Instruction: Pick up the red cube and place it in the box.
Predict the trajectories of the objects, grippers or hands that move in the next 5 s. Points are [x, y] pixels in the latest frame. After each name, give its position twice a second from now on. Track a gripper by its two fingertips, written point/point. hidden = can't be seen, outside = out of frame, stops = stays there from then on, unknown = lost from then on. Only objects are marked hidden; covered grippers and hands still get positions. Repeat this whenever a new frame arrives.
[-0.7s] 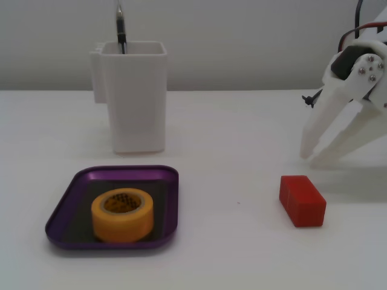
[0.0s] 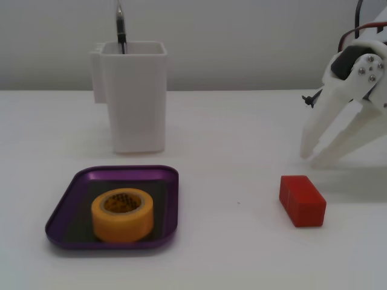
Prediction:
red block: [302, 201] [302, 201] [302, 201] [297, 198] [291, 196] [276, 192] [221, 185] [167, 178] [135, 176] [130, 178] [130, 178]
white robot gripper: [305, 157]/[313, 166] [284, 169]/[320, 173] [262, 181]/[326, 181] [260, 191]/[321, 189] [262, 200]/[313, 196] [254, 205]/[296, 202] [200, 197]/[239, 198] [147, 188]/[183, 194] [104, 170]/[152, 182] [83, 149]/[152, 169] outside

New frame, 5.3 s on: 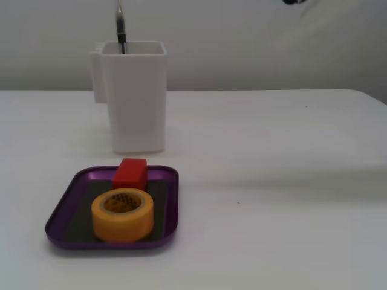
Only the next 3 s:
white robot gripper: [242, 0]/[275, 47] [254, 83]/[295, 125] [269, 130]/[316, 164] [311, 157]/[318, 166] stops

